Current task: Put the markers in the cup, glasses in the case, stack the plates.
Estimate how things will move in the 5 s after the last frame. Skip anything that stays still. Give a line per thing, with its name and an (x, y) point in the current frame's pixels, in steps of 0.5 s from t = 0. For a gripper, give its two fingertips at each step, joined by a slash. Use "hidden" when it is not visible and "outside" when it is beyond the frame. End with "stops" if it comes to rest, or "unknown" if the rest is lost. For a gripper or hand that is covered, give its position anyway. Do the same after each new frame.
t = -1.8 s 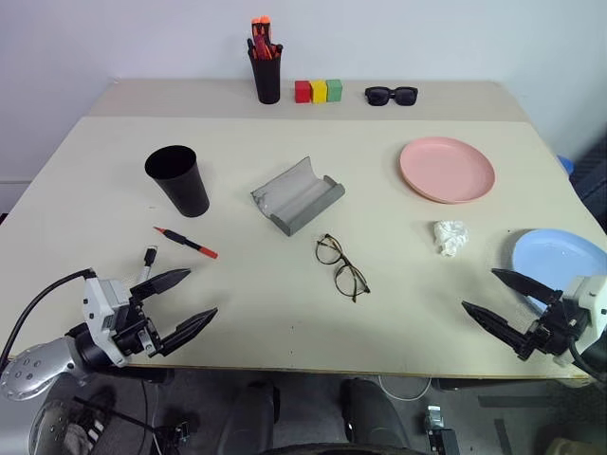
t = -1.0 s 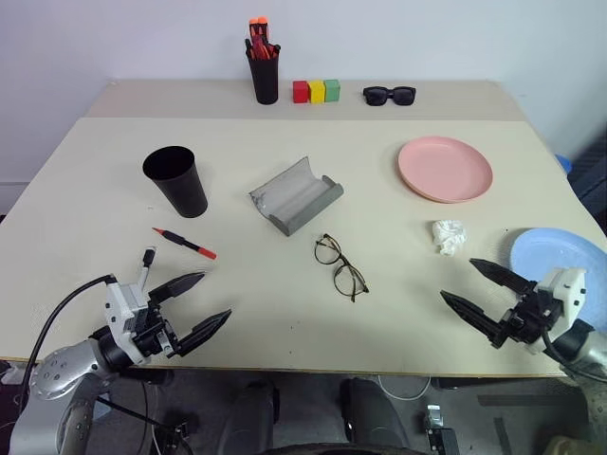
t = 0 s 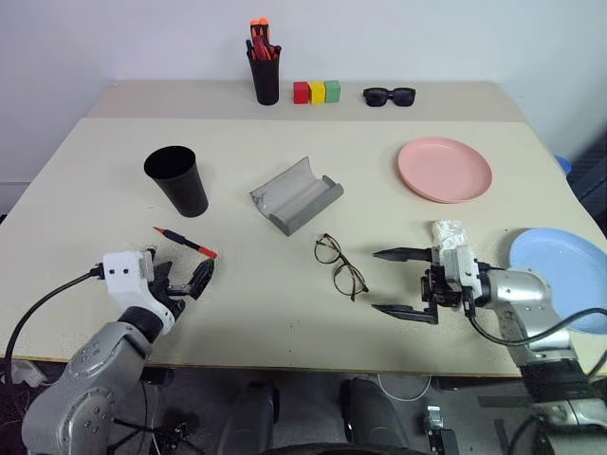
red and black marker: (184, 243) (184, 243) (184, 243) (184, 243) hidden (185, 243) (234, 231) (267, 137) (218, 80) (169, 93) (155, 113)
left gripper: (172, 262)/(212, 259) (178, 245)/(219, 239) (178, 230)/(218, 223) (166, 235)/(201, 222) (169, 243)/(198, 223) (179, 245)/(194, 233) (234, 225)/(241, 225) (264, 126)/(272, 129) (213, 66)/(222, 69) (164, 77)/(174, 79) (149, 97)/(159, 98)
right gripper: (373, 254)/(371, 305) (347, 231)/(344, 282) (342, 227)/(339, 280) (342, 226)/(340, 278) (344, 225)/(342, 277) (347, 222)/(344, 274) (350, 218)/(344, 269) (351, 196)/(338, 241) (347, 178)/(328, 218) (341, 175)/(322, 214) (339, 175)/(320, 214)

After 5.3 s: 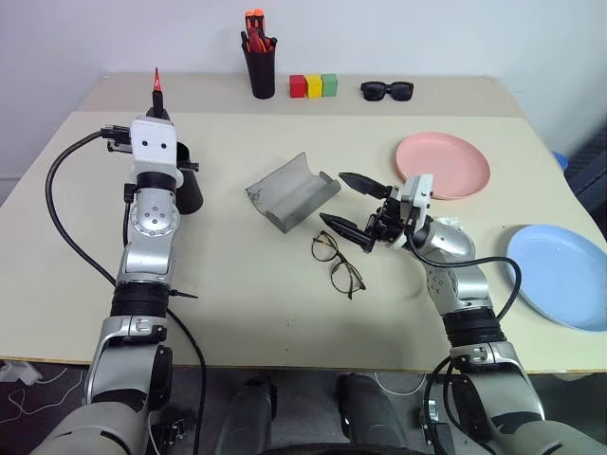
red and black marker: (158, 123) (165, 142) (173, 163) (176, 177) (177, 176) (177, 176) (178, 176) (179, 176) hidden hidden (176, 177)
white marker with black cap: hidden hidden hidden (132, 277) (134, 276) (133, 276) (152, 280) (201, 260) (217, 143) (159, 106) (143, 131)
left gripper: (153, 108)/(162, 108) (158, 148)/(178, 154) (164, 196)/(198, 210) (134, 239)/(179, 249) (95, 261)/(141, 260) (113, 257)/(143, 258) (151, 263)/(162, 265) (206, 240)/(214, 243) (215, 117)/(225, 119) (150, 79)/(161, 80) (128, 100)/(151, 100)
right gripper: (339, 174)/(320, 213) (341, 195)/(328, 237) (344, 221)/(337, 267) (339, 241)/(340, 292) (319, 235)/(322, 290) (320, 235)/(322, 289) (322, 230)/(322, 284) (327, 216)/(322, 267) (341, 165)/(322, 211) (334, 154)/(315, 203) (333, 155)/(314, 204)

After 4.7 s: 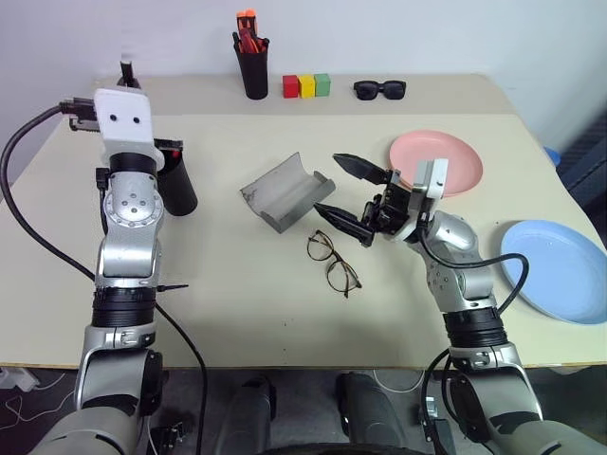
white marker with black cap: (135, 106) (148, 148) hidden (172, 179) (172, 179) (172, 179) (173, 179) (174, 178) (175, 178) (175, 178) (180, 176)
gray glasses case: (288, 193) (288, 193) (288, 193) (288, 193) (284, 192) (283, 195) (290, 202) (297, 208) (302, 212) stops
tortoiseshell eyeglasses: (334, 263) (334, 263) (334, 263) (334, 263) (334, 263) (334, 263) (338, 270) (342, 278) (345, 284) stops
left gripper: (123, 78)/(134, 79) (131, 116)/(162, 115) (220, 107)/(269, 115) (280, 194)/(314, 208) (279, 212)/(293, 222) (272, 209)/(282, 217) (272, 215)/(282, 229) (271, 221)/(282, 240) (269, 226)/(283, 257) (289, 230)/(298, 264) (246, 292)/(234, 336)
right gripper: (333, 155)/(314, 204) (333, 155)/(314, 204) (349, 160)/(325, 205) (373, 164)/(343, 205) (380, 163)/(349, 203) (386, 168)/(355, 208) (389, 180)/(359, 219) (393, 192)/(364, 231) (396, 210)/(368, 248) (424, 254)/(403, 295) (378, 263)/(371, 303)

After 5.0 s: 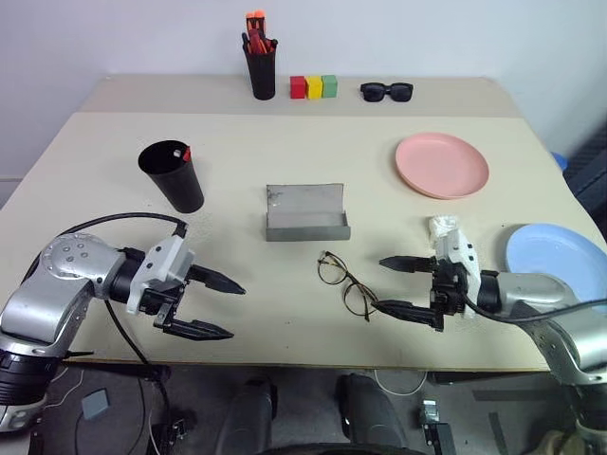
tortoiseshell eyeglasses: (349, 284) (349, 284) (351, 248) (352, 212) (344, 183) (314, 195) (302, 212) (299, 219) stops
left gripper: (246, 292)/(234, 336) (249, 287)/(246, 331) (254, 283)/(253, 325) (259, 278)/(260, 320) (262, 274)/(266, 314) (231, 263)/(243, 298) (209, 261)/(225, 293) (207, 252)/(226, 281) (211, 233)/(232, 260) (213, 230)/(236, 256) (213, 236)/(236, 263)
right gripper: (378, 263)/(371, 303) (348, 268)/(344, 305) (352, 241)/(349, 266) (357, 213)/(354, 227) (350, 190)/(347, 196) (319, 201)/(318, 208) (306, 211)/(305, 224) (310, 196)/(303, 228) (331, 187)/(318, 227) (333, 201)/(324, 241) (318, 223)/(319, 263)

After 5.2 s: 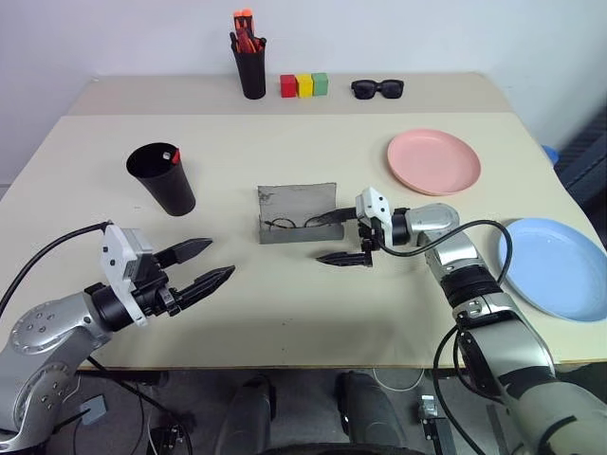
gray glasses case: (300, 213) (300, 213) (300, 213) (300, 213) (300, 213) (300, 213) (300, 213) (300, 214) (300, 214) (304, 208) (308, 202)
tortoiseshell eyeglasses: (299, 224) (299, 224) (299, 224) (299, 224) (299, 224) (299, 224) (299, 224) (299, 224) (298, 223) (301, 217) (303, 209)
right gripper: (314, 219)/(316, 259) (311, 211)/(310, 252) (319, 206)/(314, 246) (324, 199)/(314, 233) (339, 210)/(332, 245) (337, 218)/(332, 242) (331, 227)/(330, 235) (331, 218)/(326, 245) (326, 219)/(322, 243) (325, 221)/(323, 234) (323, 216)/(323, 220)

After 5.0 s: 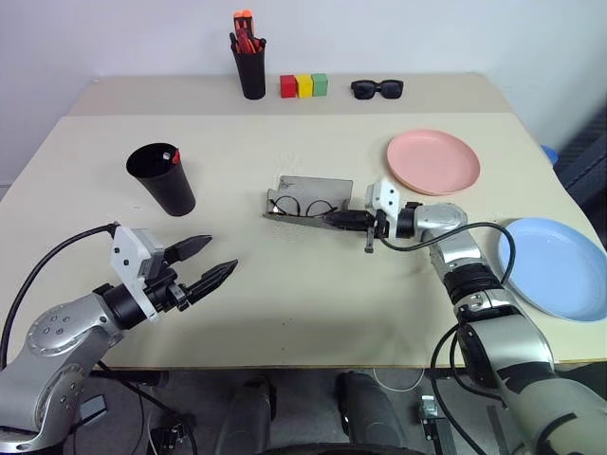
left gripper: (211, 236)/(238, 260) (216, 239)/(242, 263) (202, 218)/(227, 242) (209, 223)/(233, 247) (211, 228)/(236, 252) (211, 232)/(235, 256) (209, 234)/(234, 257) (208, 235)/(234, 259) stops
right gripper: (323, 216)/(323, 220) (321, 195)/(320, 200) (335, 204)/(334, 209) (328, 191)/(324, 206) (319, 179)/(312, 209) (316, 196)/(316, 206) (310, 209)/(316, 215) (316, 209)/(319, 215) (317, 207)/(320, 212) (319, 201)/(321, 206) (326, 189)/(325, 196)

